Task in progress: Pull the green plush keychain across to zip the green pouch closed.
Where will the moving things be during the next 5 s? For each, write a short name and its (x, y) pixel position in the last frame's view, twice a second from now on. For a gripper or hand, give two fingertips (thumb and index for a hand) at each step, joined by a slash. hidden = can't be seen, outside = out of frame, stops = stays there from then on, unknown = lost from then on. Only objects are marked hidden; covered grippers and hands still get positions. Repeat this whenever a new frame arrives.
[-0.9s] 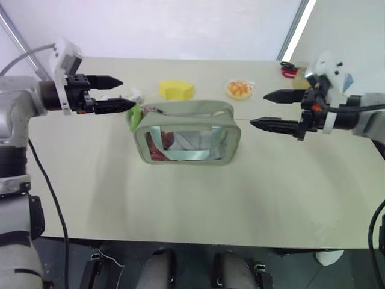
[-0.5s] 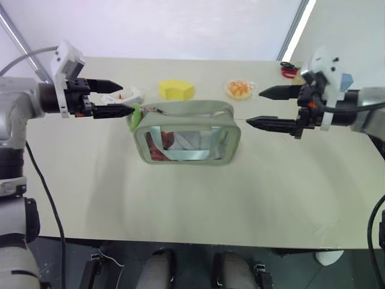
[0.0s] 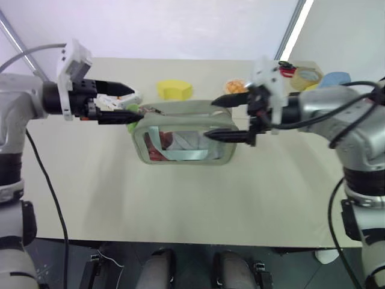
green zippered pouch: (185, 132) (185, 133) (182, 125) (181, 124) (183, 125) (183, 127) (183, 127) (183, 127) (181, 126) (180, 127) (178, 128)
green plush keychain: (133, 117) (132, 115) (135, 104) (134, 103) (133, 106) (133, 108) (134, 107) (140, 105) (165, 103) (167, 105) (170, 105)
left gripper: (135, 92)/(144, 117) (132, 99)/(142, 125) (131, 95)/(142, 121) (131, 94)/(142, 119) (117, 93)/(129, 115) (109, 93)/(124, 112) (121, 90)/(134, 107) (139, 98)/(140, 102) (161, 95)/(163, 100) (148, 104)/(153, 111) (138, 113)/(144, 119)
right gripper: (211, 104)/(203, 134) (198, 117)/(195, 135) (194, 108)/(191, 118) (193, 109)/(189, 116) (212, 100)/(208, 117) (217, 115)/(213, 125) (216, 121)/(212, 128) (215, 120)/(212, 126) (213, 116)/(210, 123) (210, 115)/(207, 122) (208, 114)/(206, 121)
human hand: outside (363, 119)/(357, 122) (377, 127)/(373, 127) (374, 123)/(371, 124) outside (365, 122)/(360, 123) (380, 128)/(375, 128) (379, 126)/(375, 126) (361, 118)/(357, 120) (362, 121)/(358, 122) (372, 126)/(368, 126)

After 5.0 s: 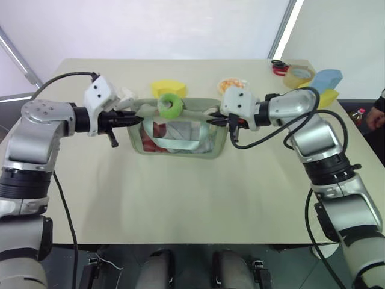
green zippered pouch: (178, 128) (179, 128) (180, 128) (181, 128) (183, 128) (184, 128) (184, 128) (184, 128) (187, 126) stops
green plush keychain: (170, 105) (171, 109) (173, 112) (176, 114) (177, 110) (177, 107) (176, 107) (180, 101) (220, 66) (254, 128) hidden
left gripper: (138, 113)/(144, 119) (140, 113)/(145, 119) (141, 113)/(147, 119) (142, 113)/(148, 119) (143, 112)/(149, 118) (145, 112)/(150, 118) (145, 112)/(151, 118) (146, 112)/(151, 118) stops
right gripper: (208, 114)/(206, 121) (196, 113)/(194, 119) (184, 112)/(182, 117) (177, 109)/(176, 113) (189, 86)/(186, 95) (201, 63)/(197, 78) (183, 92)/(181, 126) (182, 98)/(180, 112) (223, 61)/(220, 67) (256, 128)/(253, 131) (235, 148)/(232, 152)
human hand: (372, 126)/(368, 126) (369, 122)/(365, 123) (365, 117)/(362, 119) (363, 113)/(359, 116) (371, 119)/(368, 120) (380, 125)/(376, 125) (374, 122)/(369, 123) (372, 122)/(367, 123) (377, 126)/(373, 126) (373, 123)/(368, 123) (376, 125)/(371, 125)

